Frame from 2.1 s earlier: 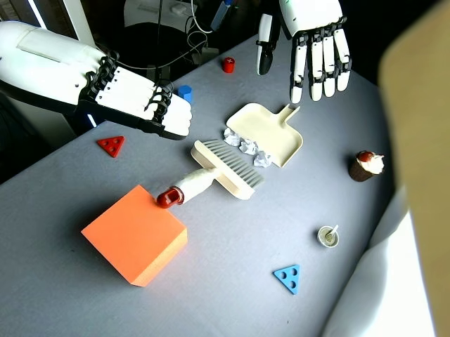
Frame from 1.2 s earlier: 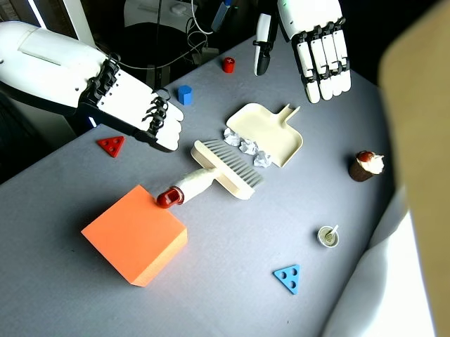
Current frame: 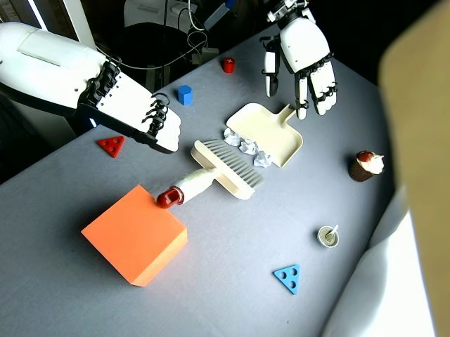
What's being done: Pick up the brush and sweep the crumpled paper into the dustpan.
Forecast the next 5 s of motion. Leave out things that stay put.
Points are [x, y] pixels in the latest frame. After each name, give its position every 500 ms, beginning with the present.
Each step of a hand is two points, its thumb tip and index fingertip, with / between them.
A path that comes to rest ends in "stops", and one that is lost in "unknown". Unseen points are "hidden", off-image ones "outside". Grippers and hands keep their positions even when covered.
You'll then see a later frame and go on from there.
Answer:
cream dustpan: [266, 133] [266, 133] [266, 133] [266, 133] [264, 132] [259, 126] [267, 129] [271, 132] stops
left robot hand: [112, 119]/[173, 150] [112, 119]/[173, 149] [112, 119]/[172, 150] [112, 119]/[173, 150] [112, 119]/[172, 152] [112, 119]/[171, 154] [111, 119]/[176, 150] [112, 124]/[183, 148] [124, 140]/[189, 154] [135, 145]/[194, 154] [146, 151]/[199, 155]
right robot hand: [271, 95]/[302, 118] [272, 98]/[304, 119] [269, 103]/[300, 124] [266, 106]/[296, 127] [266, 108]/[291, 126] [270, 107]/[285, 117] [278, 109]/[293, 118] [283, 111]/[297, 121] stops

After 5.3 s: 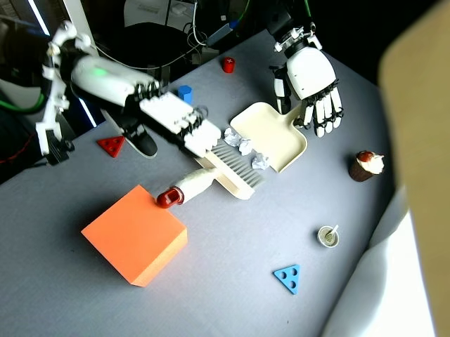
cream brush with red-tipped handle: [215, 173] [215, 173] [217, 173] [217, 173] [214, 174] [211, 174] [207, 174] [210, 166] [214, 157] [221, 150] [231, 148]
orange foam block: [135, 235] [135, 235] [135, 235] [135, 235] [132, 238] [128, 242] [124, 245] [125, 247] [128, 248] stops
left robot hand: [153, 154]/[202, 155] [180, 172]/[228, 180] [193, 178]/[244, 194] [190, 185]/[242, 202] [188, 192]/[227, 204] [186, 199]/[211, 205] [185, 206]/[195, 207] [193, 202]/[201, 201] [203, 196]/[212, 193] [215, 191]/[225, 186] [229, 190]/[240, 181]

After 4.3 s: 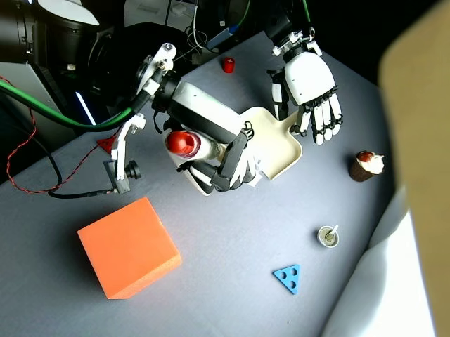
cream brush with red-tipped handle: [217, 151] [227, 149] [237, 147] [247, 144] [255, 133] [251, 134] [247, 135] [258, 127] [257, 124] [234, 134] [205, 149]
crumpled paper ball: [256, 165] hidden hidden hidden hidden hidden hidden hidden hidden hidden [266, 140]
left robot hand: [210, 192]/[219, 188] [223, 190]/[234, 183] [237, 189]/[250, 178] [251, 184]/[264, 170] [264, 161]/[276, 152] [259, 164]/[271, 153] [253, 167]/[265, 154] [266, 159]/[279, 147] [269, 155]/[279, 143] [243, 167]/[249, 160] [210, 185]/[212, 181]

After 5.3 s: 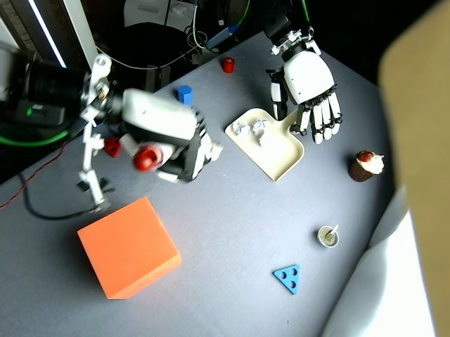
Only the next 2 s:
cream brush with red-tipped handle: [176, 149] [165, 171] [158, 182] [155, 186] [152, 190]
crumpled paper ball: [266, 140] [264, 151] [264, 156] stops
left robot hand: [177, 180]/[181, 178] [163, 203]/[170, 202] [156, 202]/[167, 203] [152, 187]/[170, 188] [149, 171]/[172, 174]
right robot hand: [279, 119]/[294, 131] [272, 121]/[310, 145] [274, 115]/[325, 144] [281, 105]/[340, 133] [289, 95]/[354, 122]

